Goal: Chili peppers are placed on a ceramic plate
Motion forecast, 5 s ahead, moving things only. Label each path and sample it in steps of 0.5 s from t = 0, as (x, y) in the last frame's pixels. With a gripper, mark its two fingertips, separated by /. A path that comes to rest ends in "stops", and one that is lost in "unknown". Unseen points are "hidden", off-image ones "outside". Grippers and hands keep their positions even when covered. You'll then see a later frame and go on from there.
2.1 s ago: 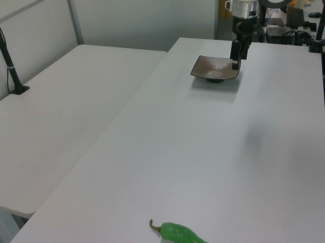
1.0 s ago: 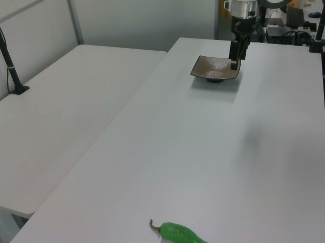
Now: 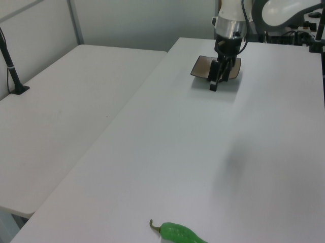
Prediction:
green chili pepper: (181, 235) (181, 235) (181, 235) (181, 235) (181, 235) (181, 236) (179, 237) (172, 228) (177, 197) (185, 153) (192, 117)
gripper: (224, 82)/(213, 91) (217, 113)/(204, 123) (209, 149)/(196, 160) (203, 189)/(190, 204) (195, 214)/(180, 230) (190, 228)/outside (185, 238)/outside (175, 232)/(170, 238) (178, 197)/(174, 203) (187, 151)/(185, 157) (192, 113)/(193, 119)

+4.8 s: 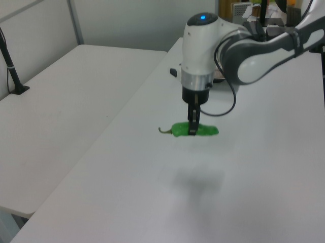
green chili pepper: (191, 130) (193, 97) (200, 73) (207, 55) (213, 52) (216, 63) (216, 68) stops
gripper: (192, 130)/(192, 136) (194, 96)/(196, 101) (199, 72)/(203, 76) (206, 53)/(210, 57) (213, 50)/(216, 54) (214, 49)/(222, 60) (212, 49)/(221, 61) (216, 55)/(220, 65) (230, 44)/(230, 53) (241, 51)/(236, 60) (245, 54)/(239, 64)

